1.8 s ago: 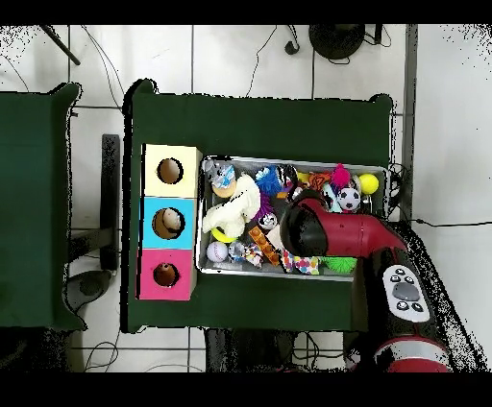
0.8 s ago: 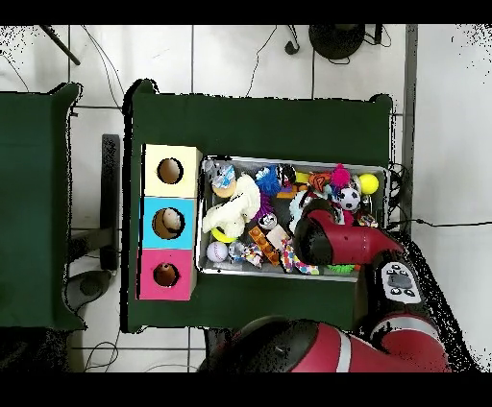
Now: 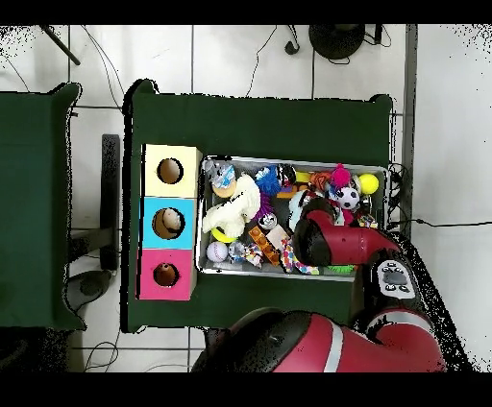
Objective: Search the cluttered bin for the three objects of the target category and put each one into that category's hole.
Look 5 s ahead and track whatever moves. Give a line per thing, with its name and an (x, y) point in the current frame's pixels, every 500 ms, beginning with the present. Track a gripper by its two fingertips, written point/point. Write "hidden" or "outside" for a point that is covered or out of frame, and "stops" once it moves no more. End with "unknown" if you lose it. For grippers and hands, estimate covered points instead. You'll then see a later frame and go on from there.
orange striped tiger toy: (318, 183) (318, 181) (318, 181) (319, 181) (319, 181) (319, 181) (322, 182) (325, 184) (327, 184) (316, 190) (310, 189)
gripper: (317, 186)/(329, 190) (320, 187)/(320, 187) (316, 186)/(329, 190) (316, 186)/(329, 190) (316, 181)/(329, 185) (318, 180)/(329, 183) (323, 181)/(323, 181) (326, 188)/(326, 188) (327, 192)/(327, 192) (321, 184)/(321, 184) (321, 182)/(321, 182)

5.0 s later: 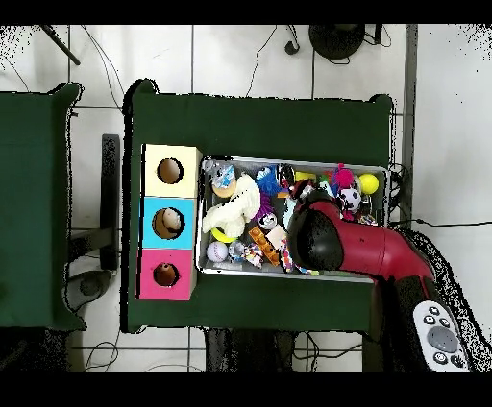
gripper: (321, 182)/(321, 182) (318, 178)/(323, 181) (312, 177)/(326, 185) (298, 185)/(311, 193) (283, 191)/(296, 198) (287, 194)/(300, 200) (301, 198)/(313, 205) (302, 205)/(314, 212) (303, 205)/(315, 212) (302, 205)/(315, 212) (305, 201)/(318, 208)

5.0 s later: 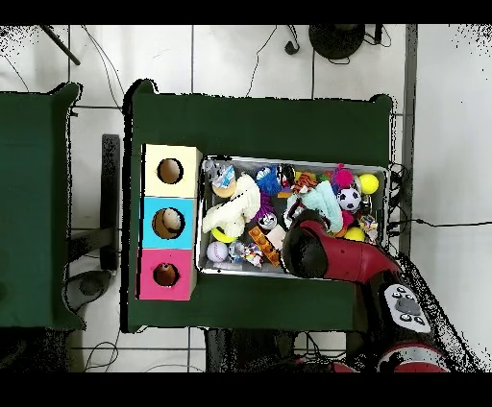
gripper: (306, 201)/(318, 208) (309, 199)/(321, 206) (311, 198)/(324, 205) (312, 192)/(324, 200) (312, 182)/(325, 190) (310, 179)/(323, 186) (305, 181)/(317, 188) (302, 180)/(314, 187) (302, 181)/(313, 187) (305, 184)/(305, 184) (305, 184)/(305, 184)

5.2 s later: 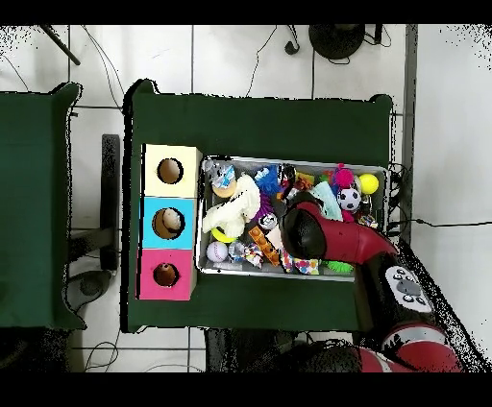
orange striped tiger toy: (298, 185) (275, 195) (251, 206) (224, 219) (199, 240) (182, 260) (171, 279) (166, 287) (167, 288) (166, 283) (168, 278)
gripper: (304, 185)/(304, 185) (281, 194)/(281, 194) (257, 207)/(257, 207) (225, 221)/(225, 221) (200, 241)/(200, 241) (185, 261)/(185, 261) (172, 283)/(172, 283) (170, 288)/(170, 288) (170, 291)/(170, 291) (170, 286)/(170, 286) (170, 277)/(170, 277)

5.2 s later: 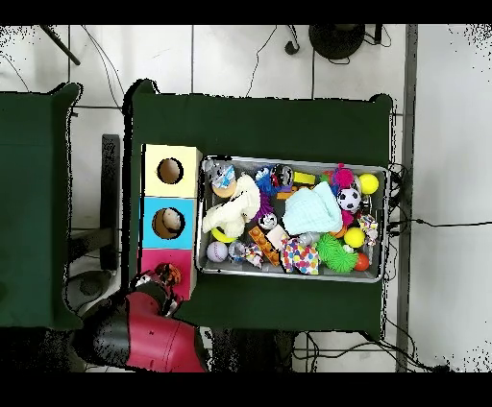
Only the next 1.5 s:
gripper: (175, 276)/(175, 276) (176, 268)/(188, 280) (176, 266)/(187, 277) (175, 264)/(187, 276)

